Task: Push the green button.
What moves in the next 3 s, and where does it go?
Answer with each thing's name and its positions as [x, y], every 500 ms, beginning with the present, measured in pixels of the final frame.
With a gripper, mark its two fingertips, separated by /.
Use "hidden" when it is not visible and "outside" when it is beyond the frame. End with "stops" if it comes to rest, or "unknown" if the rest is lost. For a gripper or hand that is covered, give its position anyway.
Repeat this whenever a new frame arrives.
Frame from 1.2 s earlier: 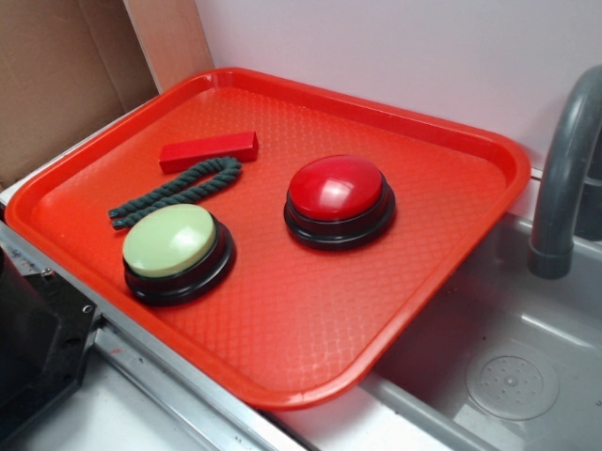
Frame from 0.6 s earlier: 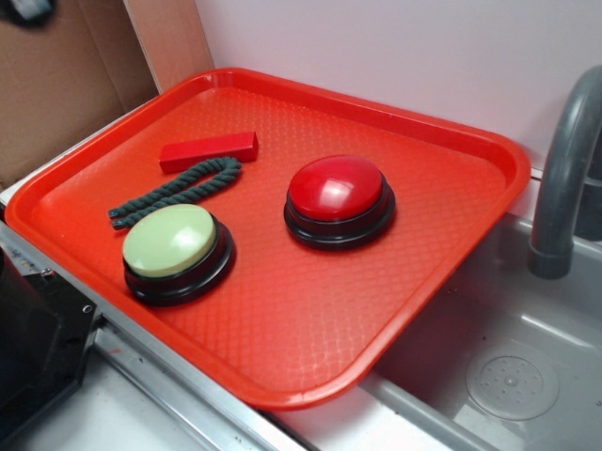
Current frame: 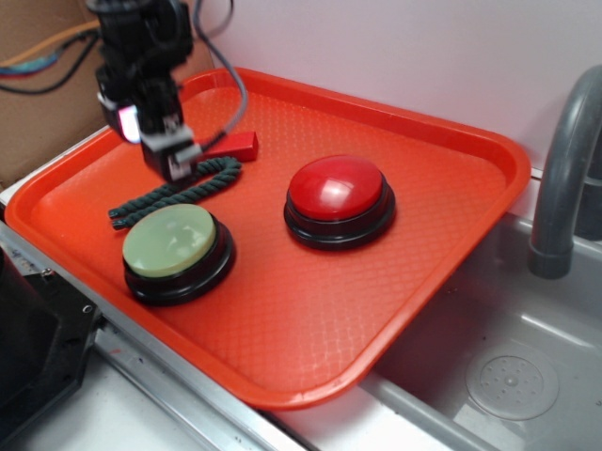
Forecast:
robot's right gripper: [140, 142]/[177, 172] [129, 206]/[166, 245] [144, 222]/[178, 258] [117, 155]/[153, 192] [84, 121]/[123, 153] [61, 98]/[102, 121] [49, 80]/[91, 101]

